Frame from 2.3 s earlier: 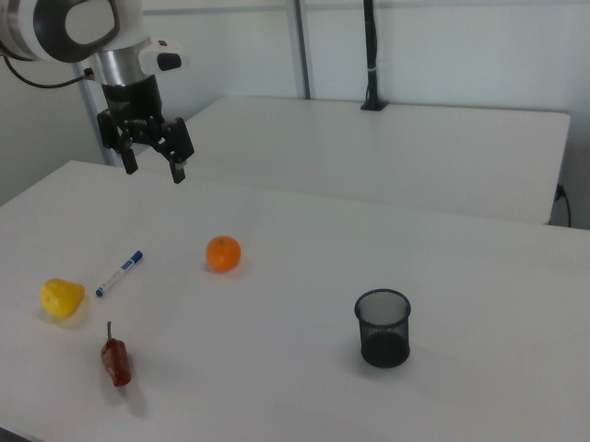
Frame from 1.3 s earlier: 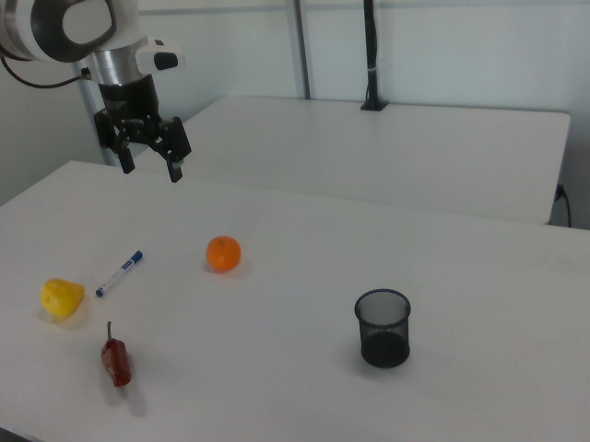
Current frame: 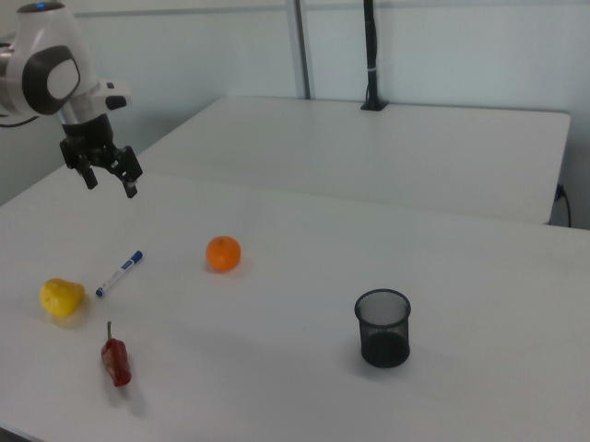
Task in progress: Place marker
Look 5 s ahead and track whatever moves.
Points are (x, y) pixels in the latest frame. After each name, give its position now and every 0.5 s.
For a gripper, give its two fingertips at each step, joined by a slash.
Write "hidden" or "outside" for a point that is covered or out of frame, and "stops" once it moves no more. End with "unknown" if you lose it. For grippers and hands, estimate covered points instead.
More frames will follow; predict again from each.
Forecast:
blue and white marker: (120, 274) (120, 274) (120, 274) (120, 274) (122, 274) (123, 274) (131, 251) (121, 211) (133, 176) (195, 167) (263, 181)
gripper: (133, 196)/(97, 188) (131, 229)/(97, 223) (129, 254)/(102, 250) (132, 268)/(112, 266) (132, 276)/(114, 274) (127, 278)/(121, 278) (133, 261)/(128, 260) (127, 216)/(121, 215) (131, 180)/(124, 179) (192, 172)/(185, 171) (275, 181)/(268, 179)

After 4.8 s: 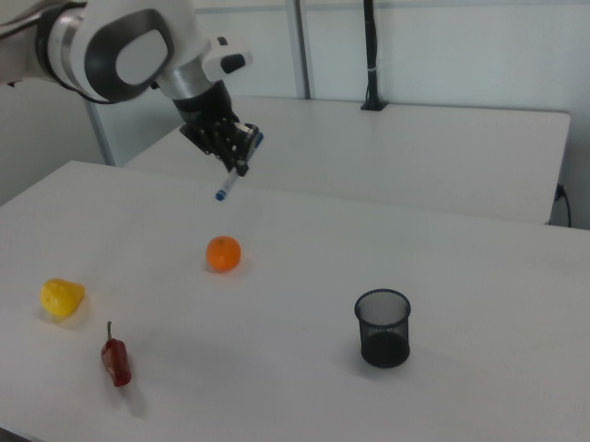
blue and white marker: (240, 167) (297, 201) (355, 236) (380, 260) (395, 281) (397, 288) (393, 290) (389, 300) (385, 313) (383, 319) (383, 319)
gripper: (245, 173)/(237, 171) (310, 196)/(302, 194) (366, 239)/(359, 237) (397, 276)/(390, 274) (405, 291)/(398, 288) (404, 293)/(397, 291) (399, 294)/(392, 292) (395, 300)/(388, 298) (401, 303)/(379, 295) (406, 301)/(374, 288) (397, 277)/(357, 259)

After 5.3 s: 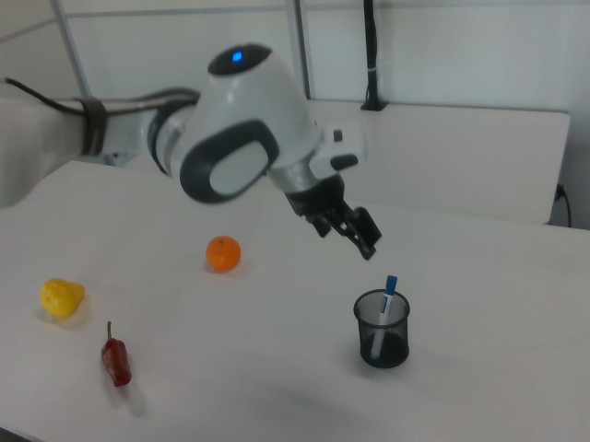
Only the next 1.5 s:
gripper: (369, 252)/(328, 233) (268, 181)/(232, 157) (189, 161)/(152, 144) (173, 168)/(133, 157)

